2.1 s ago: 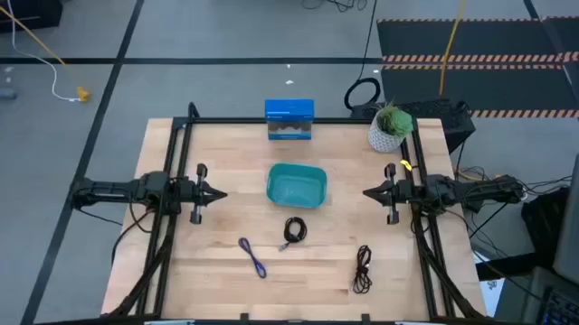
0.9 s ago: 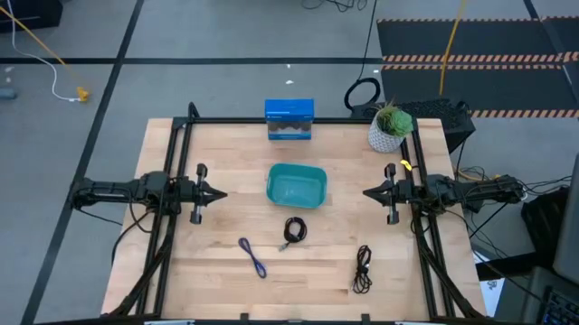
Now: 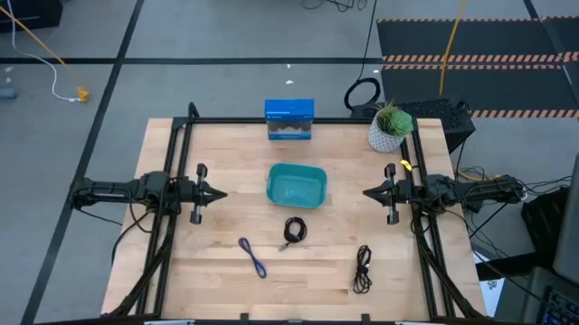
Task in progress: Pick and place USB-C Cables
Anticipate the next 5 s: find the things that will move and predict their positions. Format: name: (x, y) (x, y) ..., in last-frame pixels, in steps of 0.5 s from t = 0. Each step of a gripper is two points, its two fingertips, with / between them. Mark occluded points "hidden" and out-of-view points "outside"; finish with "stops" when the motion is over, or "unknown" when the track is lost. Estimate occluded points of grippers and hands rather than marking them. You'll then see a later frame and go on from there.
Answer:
robot's left gripper: (227, 196)/(227, 196) (227, 196)/(227, 196) (227, 196)/(227, 196) (227, 195)/(227, 196) (227, 195)/(227, 196) (227, 191)/(227, 191) (207, 171)/(207, 171) (194, 141)/(194, 141) (196, 136)/(196, 136) (206, 147)/(206, 147) (233, 159)/(233, 160)
robot's right gripper: (363, 193)/(363, 193) (364, 191)/(364, 191) (378, 178)/(378, 178) (384, 164)/(384, 164) (380, 155)/(380, 155) (376, 155)/(376, 155) (376, 155)/(376, 155) (376, 155)/(376, 155) (376, 156)/(376, 155) (363, 176)/(363, 176) (366, 202)/(366, 202)

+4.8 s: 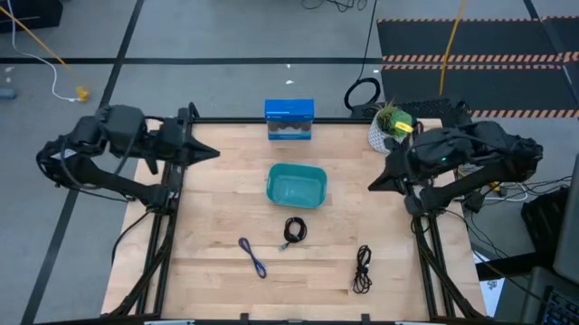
black bundled cable: (363, 269) (363, 269) (363, 269) (363, 269) (363, 269) (363, 269) (361, 269) (354, 274) (347, 261) (340, 233) (333, 206)
robot's left gripper: (222, 153)/(222, 153) (244, 175)/(244, 176) (256, 200)/(256, 201) (260, 204)/(260, 205) stops
robot's right gripper: (367, 190)/(367, 190) (367, 222)/(367, 221) (371, 255)/(371, 255) (366, 261)/(363, 255) (369, 264)/(361, 254) (370, 264)/(363, 257) (366, 262)/(364, 260) (359, 267)/(359, 267) (355, 261)/(355, 261) (350, 241)/(350, 240) (347, 204)/(347, 204)

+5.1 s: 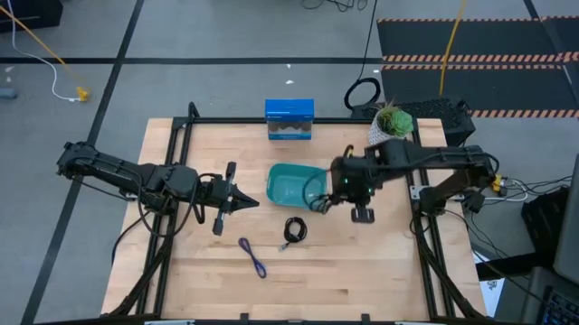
black bundled cable: (331, 200) (337, 169) (317, 175) (304, 178) (295, 181) (297, 186) stops
robot's left gripper: (260, 204)/(260, 205) (260, 204)/(260, 205) (260, 204)/(260, 205) (260, 205)/(260, 205) (260, 205)/(260, 205) (260, 204)/(260, 205) (260, 205)/(260, 205) (257, 199)/(257, 200) (243, 185)/(243, 185) (250, 203)/(249, 203) (251, 212)/(251, 212)
robot's right gripper: (347, 198)/(347, 197) (350, 173)/(350, 172) (327, 177)/(327, 177) (309, 181)/(309, 181) (303, 183)/(304, 183) (303, 187)/(304, 184) (306, 193)/(307, 186) (327, 209)/(328, 201) (339, 228)/(339, 225) (345, 237)/(345, 237) (361, 223)/(361, 223)

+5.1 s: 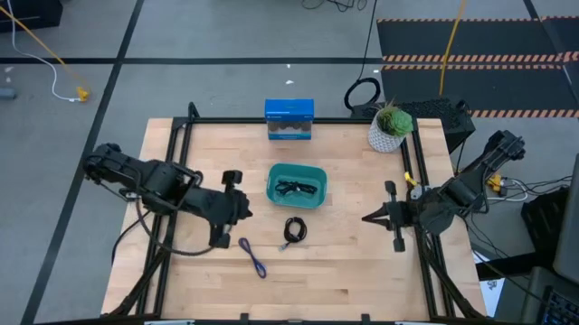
blue bundled cable: (252, 257) (252, 257) hidden hidden hidden hidden hidden hidden hidden (271, 251) (259, 224)
robot's left gripper: (253, 215)/(253, 215) (253, 231)/(251, 238) (255, 243)/(249, 253) (255, 247)/(249, 256) (252, 250)/(248, 256) (251, 253)/(250, 255) (258, 257)/(257, 258) (256, 254)/(255, 256) (256, 248)/(255, 250) (262, 246)/(261, 248) (251, 221)/(250, 223)

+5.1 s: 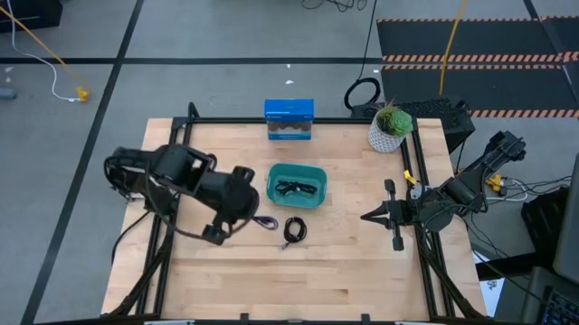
blue bundled cable: (257, 218) (273, 194) (290, 195) (302, 195) (310, 188) (311, 187) hidden hidden (297, 201) stops
robot's left gripper: (250, 216)/(249, 218) (265, 194)/(264, 196) (282, 194)/(282, 196) (294, 192)/(293, 194) (301, 184)/(301, 186) (303, 186)/(303, 188) (299, 184)/(299, 186) (299, 184)/(299, 186) (295, 179)/(296, 189) (297, 190)/(297, 198) (283, 195)/(283, 201)

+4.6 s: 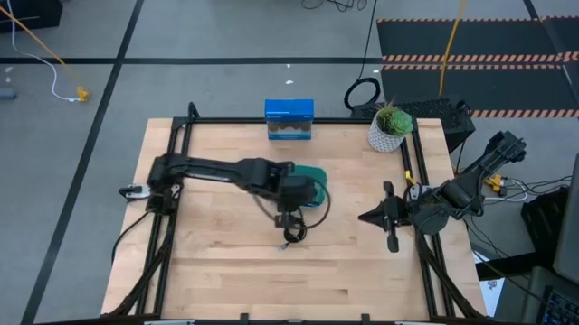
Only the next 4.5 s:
robot's left gripper: (295, 193)/(295, 200) (279, 192)/(279, 199) (266, 189)/(267, 196) (262, 191)/(263, 198) stops
robot's right gripper: (359, 217)/(359, 217) (357, 216)/(357, 216) (346, 225)/(346, 225) (323, 222)/(323, 222) (307, 215)/(307, 215) (301, 232)/(299, 226) (301, 238)/(297, 229) (302, 236)/(297, 228) (300, 237)/(299, 234) (303, 244)/(299, 235)

